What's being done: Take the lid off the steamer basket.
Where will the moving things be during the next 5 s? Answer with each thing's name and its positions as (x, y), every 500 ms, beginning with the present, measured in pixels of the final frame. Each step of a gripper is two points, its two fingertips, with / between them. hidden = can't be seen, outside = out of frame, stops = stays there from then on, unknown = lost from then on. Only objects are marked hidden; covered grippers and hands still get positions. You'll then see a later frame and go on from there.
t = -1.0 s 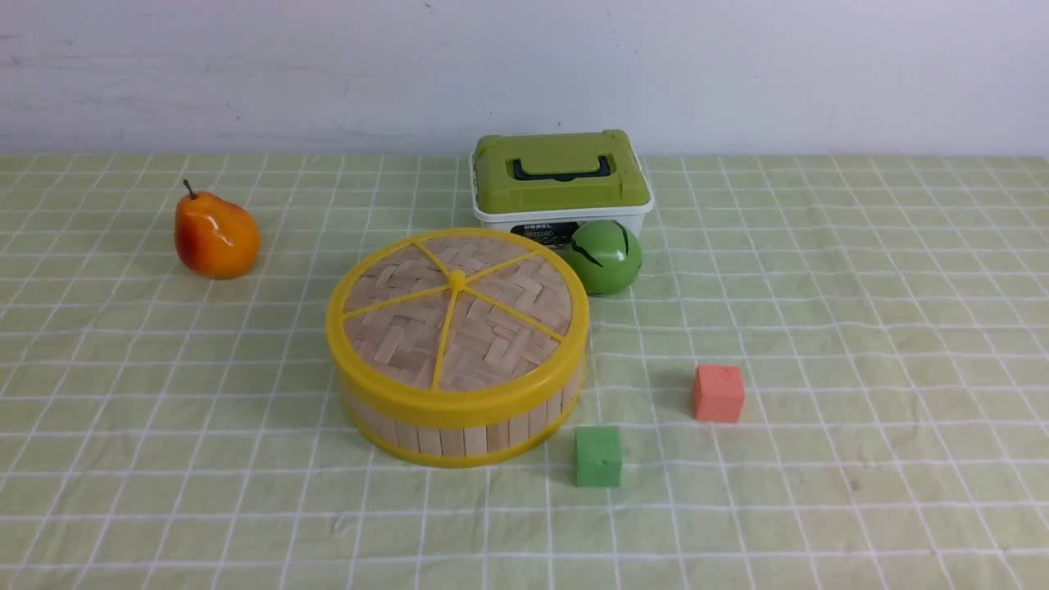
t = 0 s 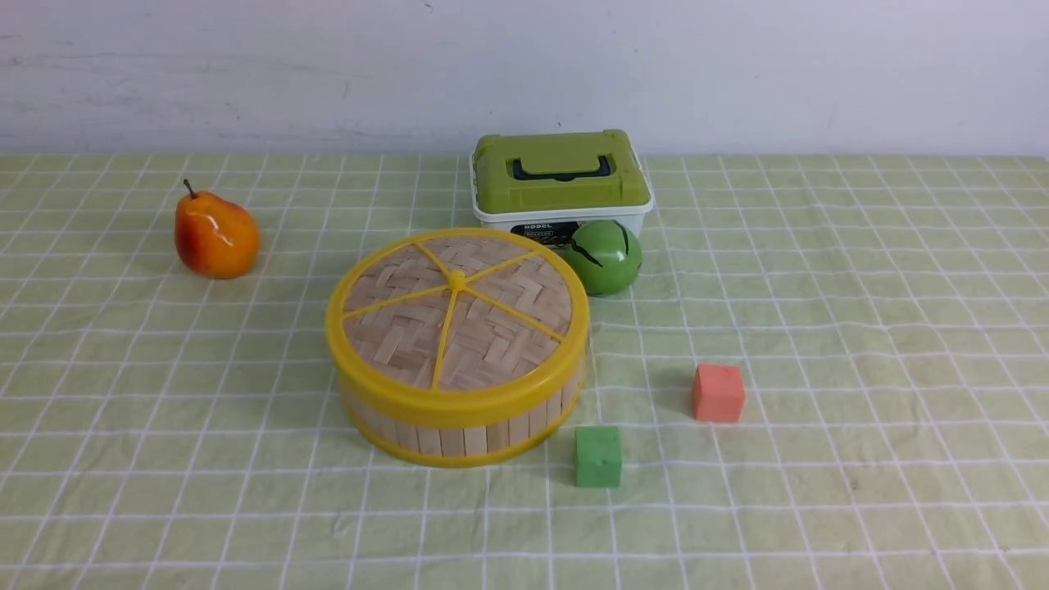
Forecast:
woven bamboo steamer lid with yellow rim: (457, 318) (457, 318) (457, 318) (457, 318) (457, 318) (457, 318) (457, 318) (454, 307) (439, 252) (380, 254) (257, 341)
robot's left gripper: outside outside outside outside (284, 199)/(284, 199) (451, 228)/(459, 230) (453, 243)/(492, 252) (438, 281)/(474, 290) (447, 281)/(461, 284) outside (98, 244)/(122, 246)

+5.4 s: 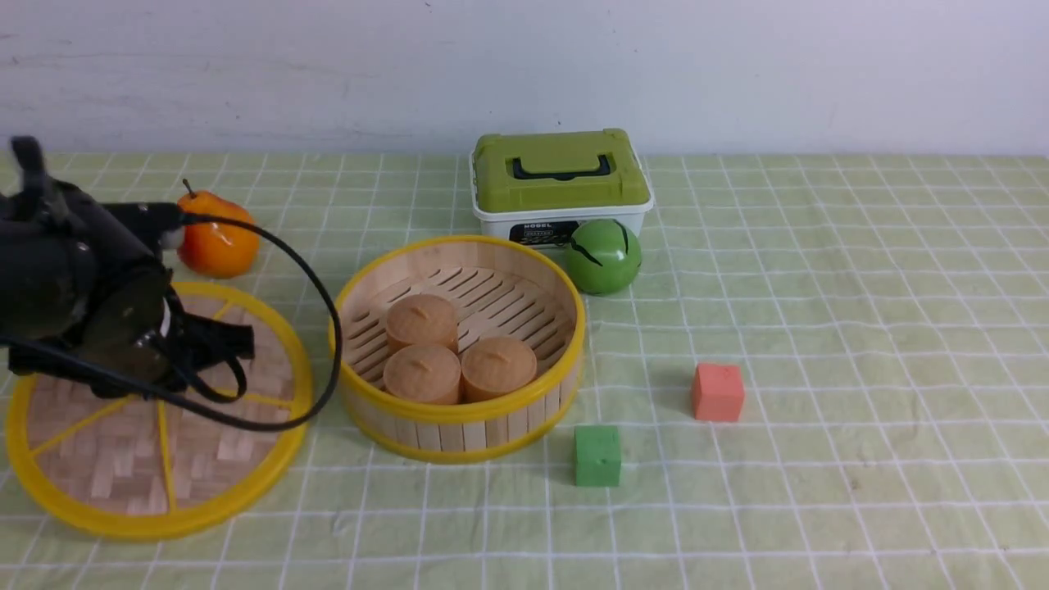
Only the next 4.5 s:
woven bamboo steamer lid with yellow rim: (159, 410) (197, 438) stops
robot's left gripper: (148, 371)/(166, 370) (161, 380)/(212, 372) outside (27, 554)/(27, 554) outside outside outside stops

